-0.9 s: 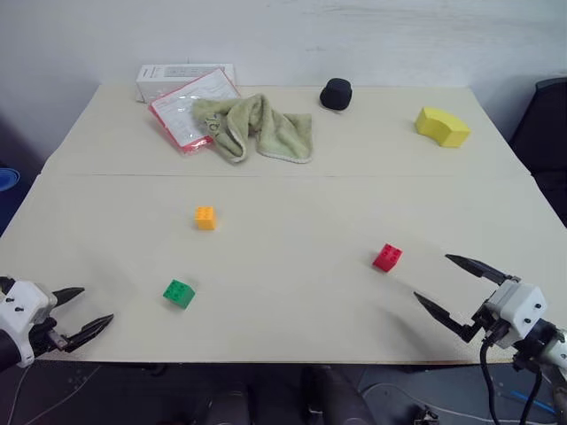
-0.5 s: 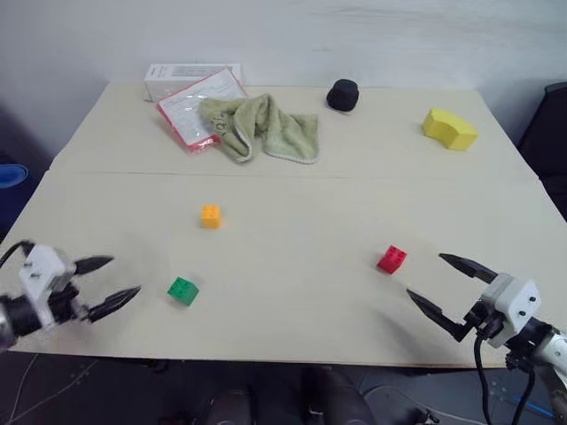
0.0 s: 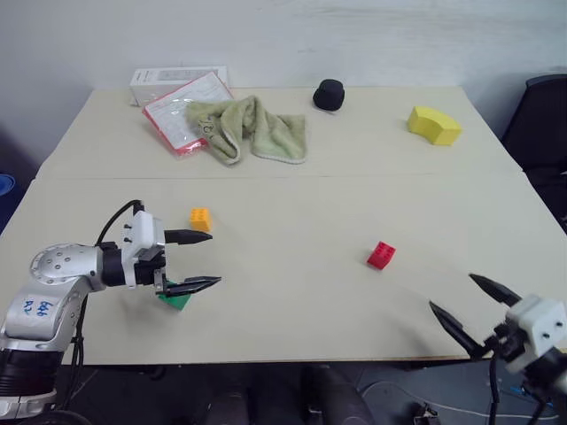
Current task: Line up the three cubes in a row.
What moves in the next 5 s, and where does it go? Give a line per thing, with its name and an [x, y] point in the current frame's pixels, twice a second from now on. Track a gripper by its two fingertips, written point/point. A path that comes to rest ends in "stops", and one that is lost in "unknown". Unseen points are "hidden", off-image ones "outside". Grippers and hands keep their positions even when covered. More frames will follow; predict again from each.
red toy brick: [387, 258] [387, 258] [379, 257] [315, 267] [319, 264] stops
green toy brick: [179, 293] [179, 293] [179, 293] [179, 293] [179, 293] [179, 293] [180, 291] [177, 290] [269, 269] [277, 259] [275, 261]
left gripper: [213, 236]/[221, 278] [232, 239]/[237, 281] [230, 240]/[238, 282] [225, 245]/[233, 287] [194, 236]/[208, 275] [81, 277]/[98, 312] [185, 260]/[180, 301] [192, 283]/[182, 304] [283, 263]/[274, 283] [288, 252]/[285, 271] [264, 248]/[265, 276]
right gripper: [469, 274]/[429, 301] [403, 241]/[380, 269] [383, 252]/[372, 267] [315, 259]/[313, 279] [333, 236]/[334, 277] [381, 251]/[374, 296] [361, 253]/[356, 301] [374, 265]/[364, 309] [392, 258]/[377, 302] [396, 253]/[377, 294] [386, 251]/[367, 292]

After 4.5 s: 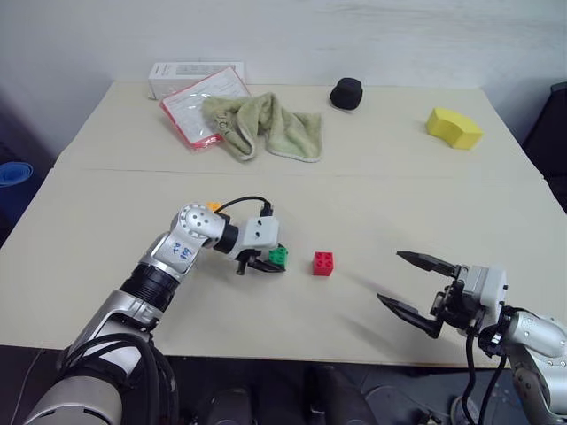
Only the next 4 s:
orange toy brick: [206, 217] [206, 217] [206, 217] [206, 217] [206, 217] [210, 215] [215, 212] [220, 246] [220, 256]
left gripper: [288, 252]/[285, 271] [264, 248]/[265, 276] [239, 243]/[245, 281] [131, 247]/[162, 270] [151, 220]/[191, 228] [189, 209]/[224, 209] [203, 206]/[226, 205] [222, 234]/[226, 250] [226, 245]/[224, 263]
right gripper: [396, 253]/[377, 294] [386, 251]/[367, 292] [375, 249]/[358, 290] [369, 240]/[350, 282] [360, 241]/[343, 283] [357, 243]/[341, 286] [358, 243]/[340, 284] [362, 236]/[343, 278] [370, 241]/[352, 282]

